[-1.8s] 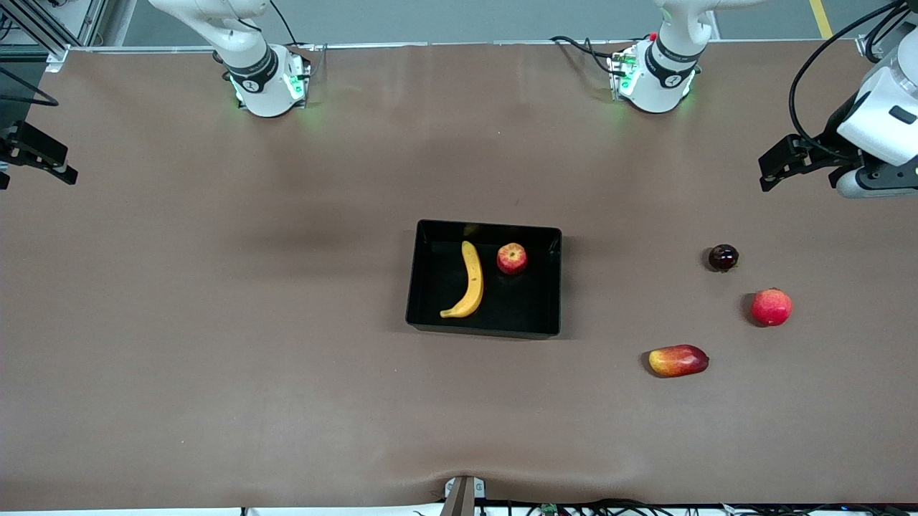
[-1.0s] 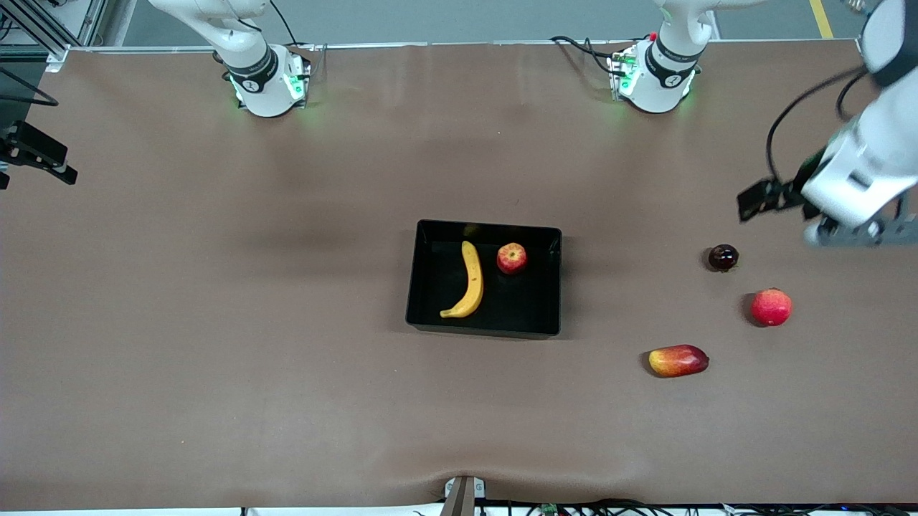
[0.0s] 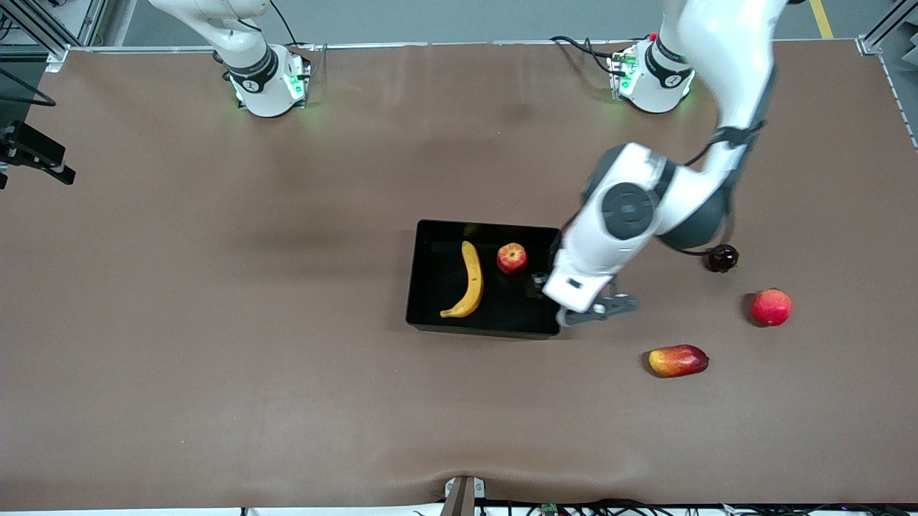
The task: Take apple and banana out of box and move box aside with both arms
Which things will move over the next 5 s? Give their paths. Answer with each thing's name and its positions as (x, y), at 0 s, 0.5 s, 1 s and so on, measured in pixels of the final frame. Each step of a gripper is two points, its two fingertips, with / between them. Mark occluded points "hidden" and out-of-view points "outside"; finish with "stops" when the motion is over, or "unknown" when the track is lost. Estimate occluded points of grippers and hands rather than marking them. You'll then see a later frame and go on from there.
red-yellow apple: (512, 258) hidden hidden hidden (610, 292) (665, 308) (744, 334) (748, 352) (751, 369) stops
robot's left gripper: (536, 294)/(578, 284) (493, 277)/(530, 265) (496, 266)/(531, 255) (501, 273)/(526, 265) (555, 299)/(584, 290) (692, 318)/(723, 312) (735, 343)/(765, 338) (735, 360)/(763, 355) (730, 365)/(774, 357) (608, 311)/(652, 301) (490, 286)/(532, 286)
robot's right gripper: (8, 184)/(72, 180) (8, 184)/(71, 180) (16, 190)/(77, 186) (35, 205)/(93, 200) (43, 231)/(100, 227) (35, 258)/(93, 257) (47, 281)/(99, 282) (68, 281)/(116, 282) (97, 272)/(141, 278) (124, 272)/(168, 280) (165, 264)/(209, 276)

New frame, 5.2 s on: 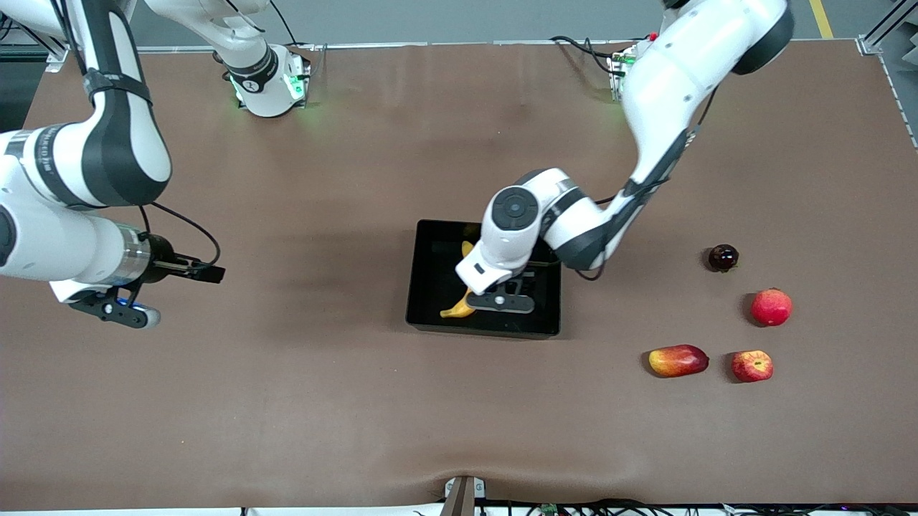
yellow banana: (469, 281) (469, 281) (469, 281) (469, 281) (469, 281) (469, 281) (469, 281) (473, 287) (518, 291) (590, 293) (661, 296)
robot's left gripper: (474, 288)/(513, 292) (456, 289)/(493, 292) (453, 291)/(490, 294) (453, 292)/(490, 296) (453, 293)/(490, 297) (454, 294)/(491, 298) (456, 295)/(488, 298) (464, 301)/(479, 302) (478, 302)/(494, 303) (595, 337)/(613, 337) (684, 324)/(701, 324)
robot's right gripper: (178, 260)/(222, 273) (213, 253)/(256, 264) (266, 253)/(306, 264) (308, 257)/(347, 267) (308, 258)/(346, 268) (307, 259)/(345, 268) (306, 259)/(345, 269) (306, 259)/(344, 269) (311, 261)/(349, 270) (359, 271)/(396, 280) (413, 280)/(437, 285)

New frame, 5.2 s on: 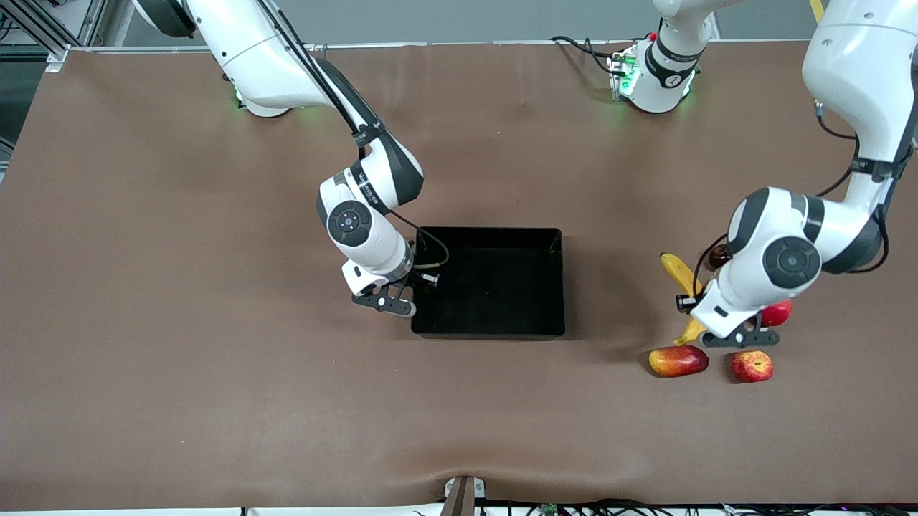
black box: (488, 282) (473, 312) (372, 292) (248, 276) (193, 271) stops
robot's left gripper: (689, 310)/(706, 309) (702, 293)/(717, 286) (706, 299)/(719, 291) (708, 316)/(731, 301) (732, 331)/(768, 309) (788, 335)/(837, 313) (793, 300)/(848, 283) (807, 255)/(868, 244) (769, 196)/(830, 190) (769, 163)/(830, 157) (750, 161)/(811, 157)
robot's right gripper: (417, 286)/(429, 288) (403, 295)/(405, 296) (298, 282)/(300, 282) (169, 274)/(171, 274) (129, 274)/(131, 274) (127, 273)/(133, 273) (75, 276)/(104, 262) outside outside/(39, 273) (29, 225)/(87, 232) (60, 220)/(116, 226)

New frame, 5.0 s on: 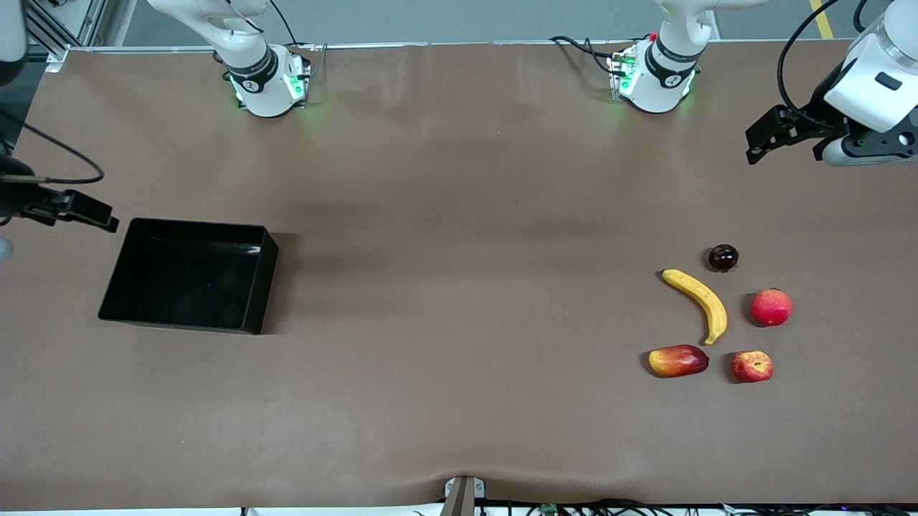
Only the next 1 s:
robot's right gripper: (58, 220)/(115, 226) (55, 205)/(111, 205) (44, 189)/(101, 193)

